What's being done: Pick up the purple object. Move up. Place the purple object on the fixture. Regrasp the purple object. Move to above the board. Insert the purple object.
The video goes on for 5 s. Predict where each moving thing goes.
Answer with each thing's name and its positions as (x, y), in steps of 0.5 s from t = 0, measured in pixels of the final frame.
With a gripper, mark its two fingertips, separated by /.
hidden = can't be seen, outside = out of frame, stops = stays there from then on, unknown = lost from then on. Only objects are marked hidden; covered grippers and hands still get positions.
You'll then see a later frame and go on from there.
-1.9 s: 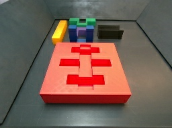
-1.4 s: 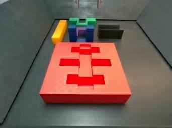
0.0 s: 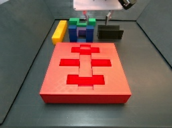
purple U-shaped block: (82, 33) (82, 33) (82, 33) (82, 33) (82, 33) (82, 33) (84, 32) (85, 32) (85, 32) (86, 29) (91, 19)
gripper: (106, 24)/(88, 25) (104, 29)/(87, 29) (103, 31)/(86, 30) (101, 32)/(84, 31) (100, 35)/(83, 34) (99, 39)/(83, 38) (95, 39)/(87, 38) (96, 38)/(89, 38) (96, 38)/(89, 38) (96, 35)/(89, 35) (96, 29)/(88, 28)

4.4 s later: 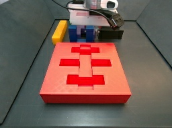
purple U-shaped block: (84, 31) (90, 21) (96, 11) (102, 1) (105, 2) (108, 7) (111, 15) (113, 23) (114, 26) stops
gripper: (96, 37)/(88, 37) (96, 29)/(88, 29) (101, 20)/(93, 20) (114, 1)/(105, 1) outside (121, 6)/(112, 5) (123, 8)/(115, 9) (127, 21)/(118, 21) (130, 25)/(115, 26) (135, 17)/(117, 19) (141, 10)/(121, 16)

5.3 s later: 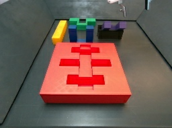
gripper: (147, 8)/(126, 15) (152, 8)/(130, 13) (155, 6)/(132, 9) (153, 4)/(131, 6) (146, 11)/(126, 13) (137, 21)/(119, 23) (132, 25)/(115, 27) (134, 23)/(118, 25) (132, 27)/(115, 27) (128, 26)/(120, 26) (127, 26)/(119, 26)

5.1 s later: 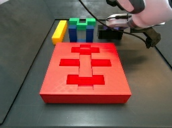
purple U-shaped block: (115, 25) (117, 20) (121, 14) hidden hidden hidden hidden hidden (80, 5) (92, 34) (91, 56)
gripper: (127, 26)/(119, 26) (127, 25)/(120, 25) outside outside outside outside outside outside (106, 1)/(88, 1) (116, 31)/(99, 33) (115, 53)/(98, 55)

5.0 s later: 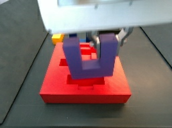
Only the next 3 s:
purple U-shaped block: (91, 56) (89, 64) (87, 66) (90, 65) (88, 66) (85, 66) (84, 67)
gripper: (115, 53)/(98, 55) (112, 61)/(96, 63) (110, 63)/(94, 65) (111, 63)/(96, 64) (110, 65)/(94, 65) (105, 64)/(90, 64) (105, 68)/(90, 68)

